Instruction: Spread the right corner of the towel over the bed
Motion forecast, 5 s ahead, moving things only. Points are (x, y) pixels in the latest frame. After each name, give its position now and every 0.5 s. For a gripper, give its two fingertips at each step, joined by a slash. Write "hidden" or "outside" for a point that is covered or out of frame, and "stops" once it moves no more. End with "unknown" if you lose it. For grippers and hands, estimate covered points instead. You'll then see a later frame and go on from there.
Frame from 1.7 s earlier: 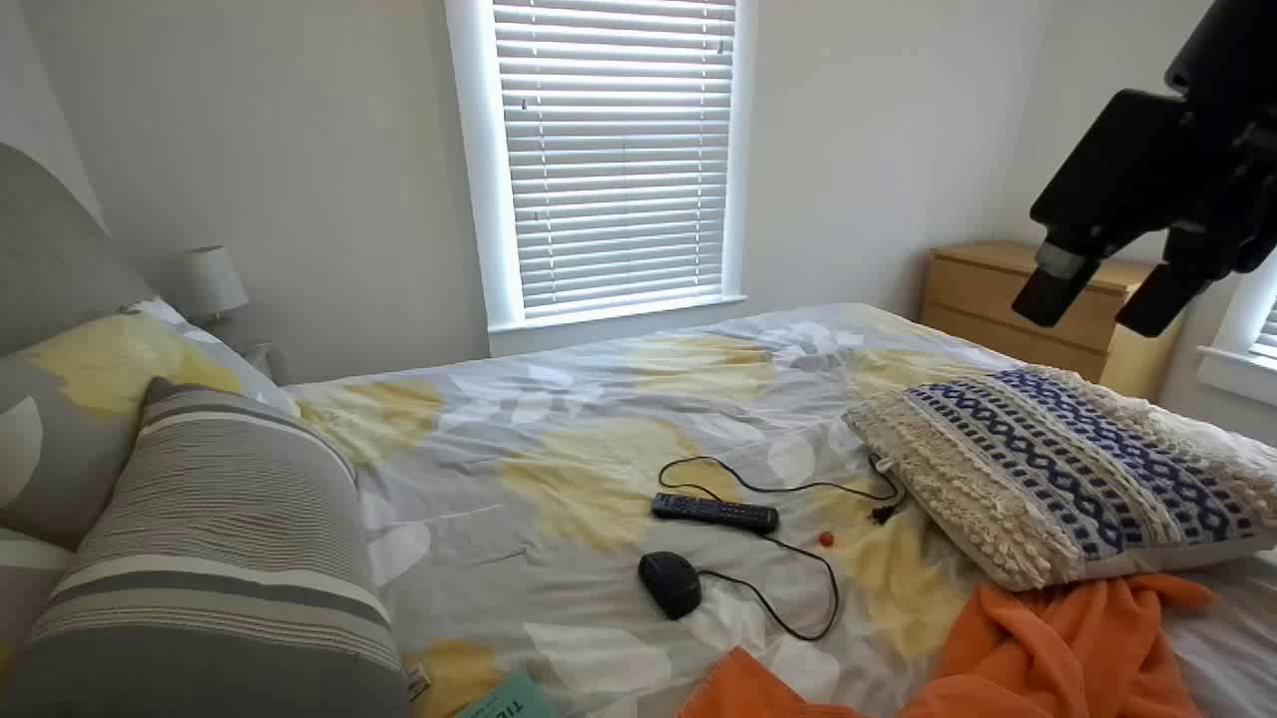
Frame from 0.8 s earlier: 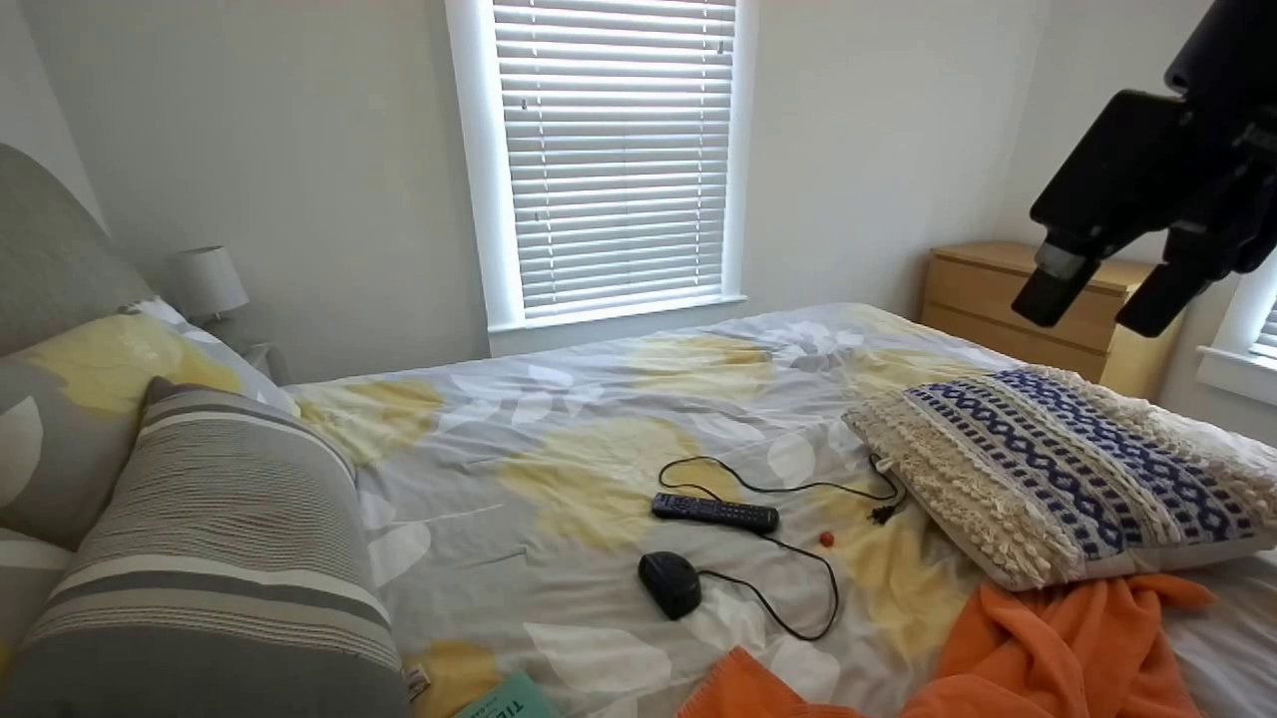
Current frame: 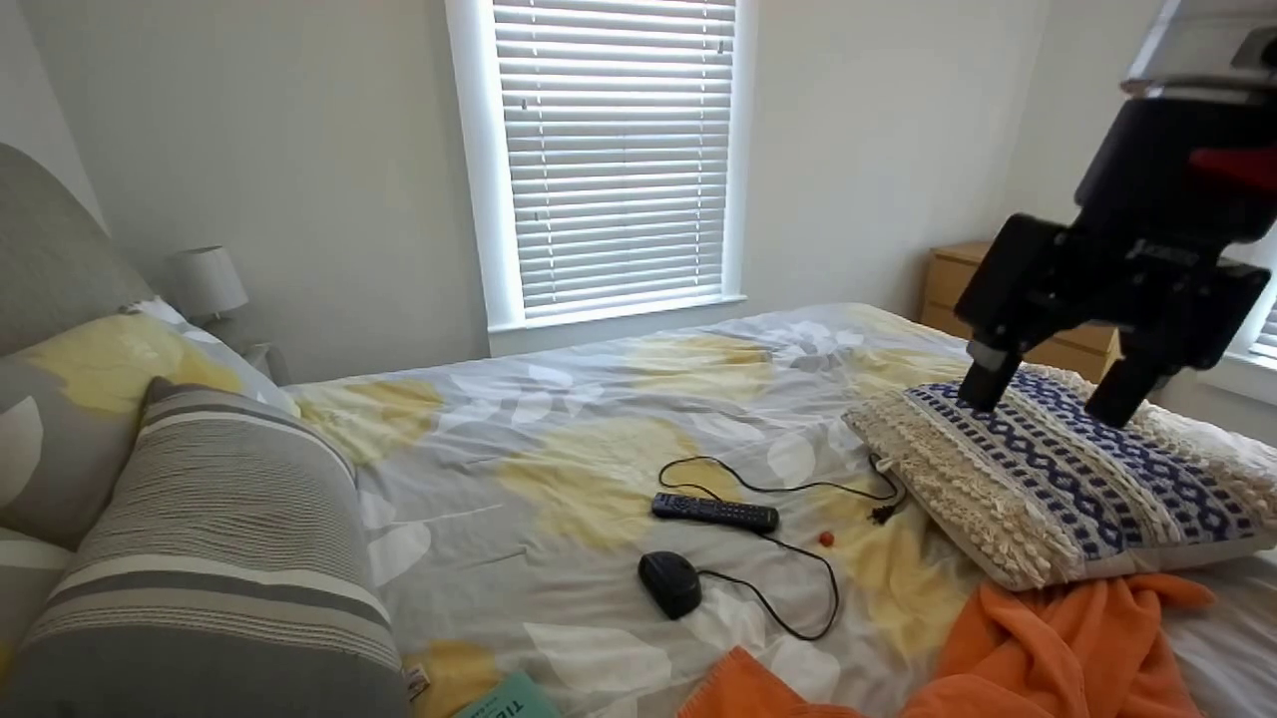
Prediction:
gripper: (1098, 418)/(981, 406) (1051, 549)/(932, 540) (968, 612)/(864, 595) (874, 634)/(783, 615) (850, 641)/(763, 623) (849, 639)/(763, 621) (833, 662)/(753, 643) (787, 668)/(715, 646) (754, 668)/(721, 657) (754, 666)/(726, 657) (762, 664)/(716, 648)

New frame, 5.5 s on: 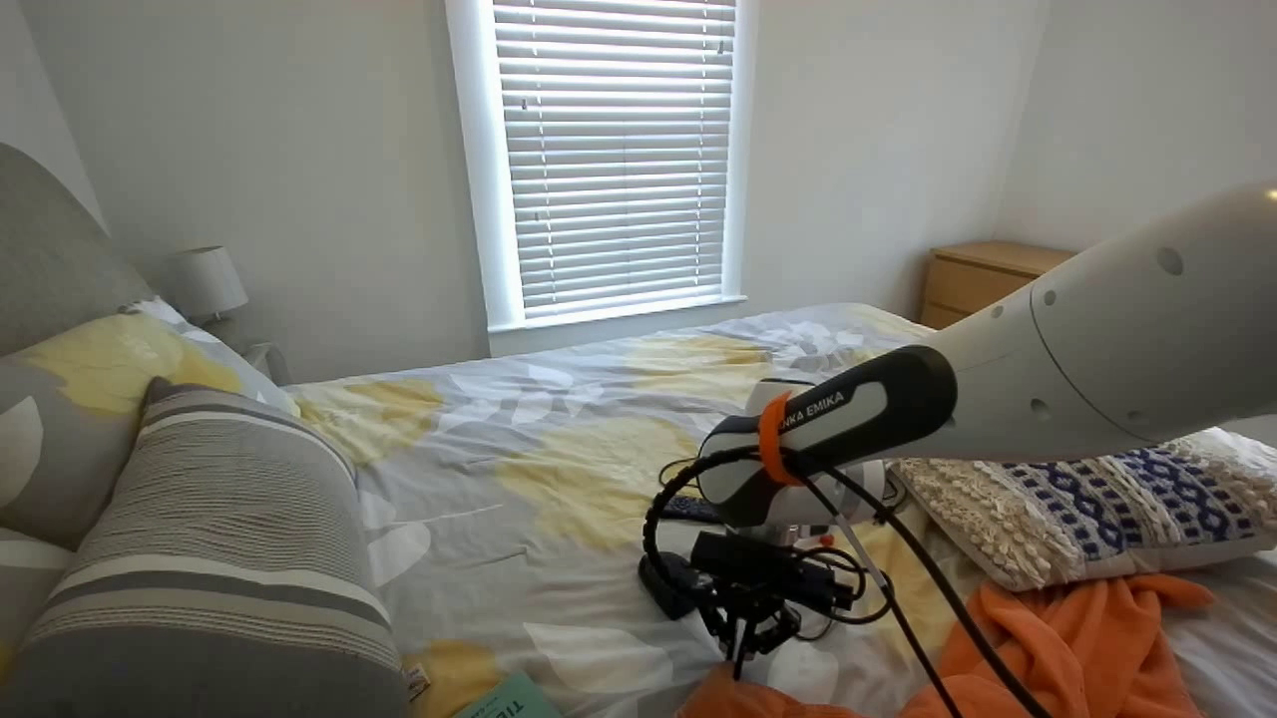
orange towel: (1008, 668) (966, 658) (925, 649) (895, 642) (885, 638) (865, 630) (837, 622) (810, 613) (795, 611) (814, 628) (830, 642)
gripper: (738, 674)/(730, 671) (713, 633)/(709, 632) (687, 498)/(683, 497) (663, 435)/(659, 435) (661, 419)/(658, 419) (651, 374)/(648, 375) (624, 325)/(621, 326) (598, 267)/(595, 268) (594, 239)/(574, 246) (685, 288)/(642, 303) (707, 310)/(658, 330)

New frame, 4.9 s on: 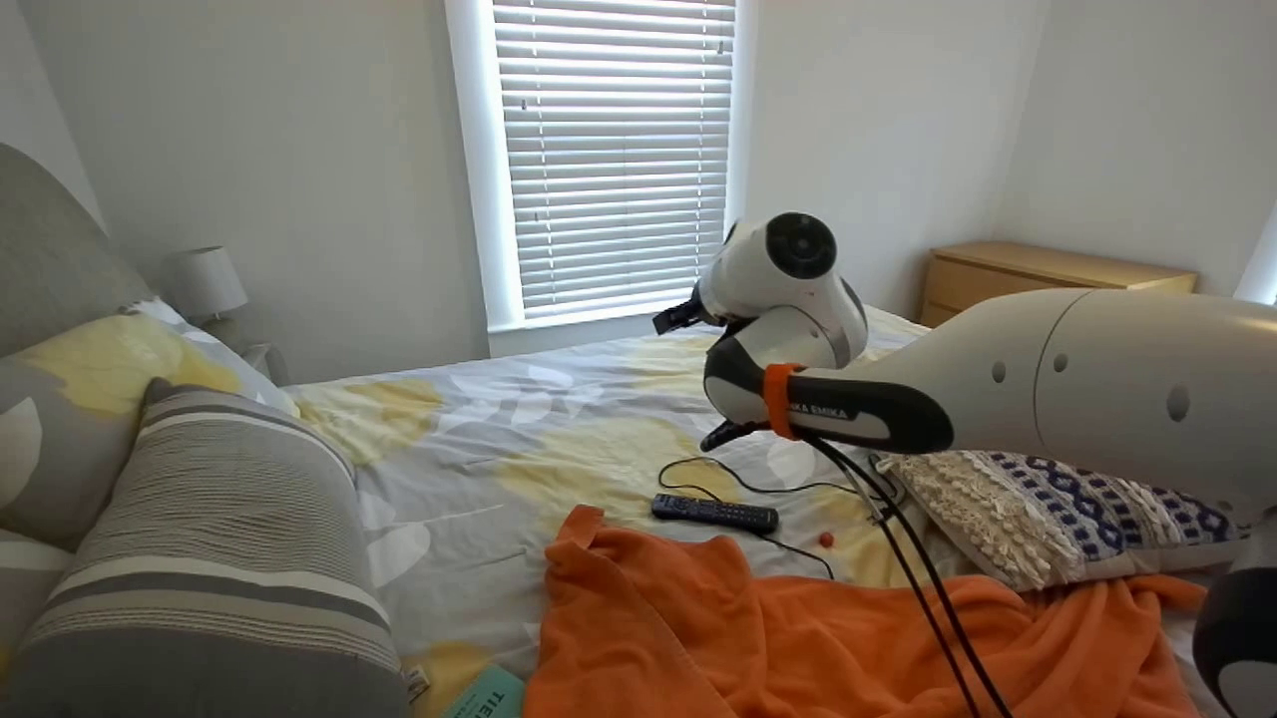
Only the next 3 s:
gripper: (713, 307)/(666, 326) (688, 347)/(632, 372) (713, 365)/(655, 390) (702, 350)/(641, 368) (719, 380)/(658, 404) (706, 416)/(643, 445) (705, 418)/(641, 442)

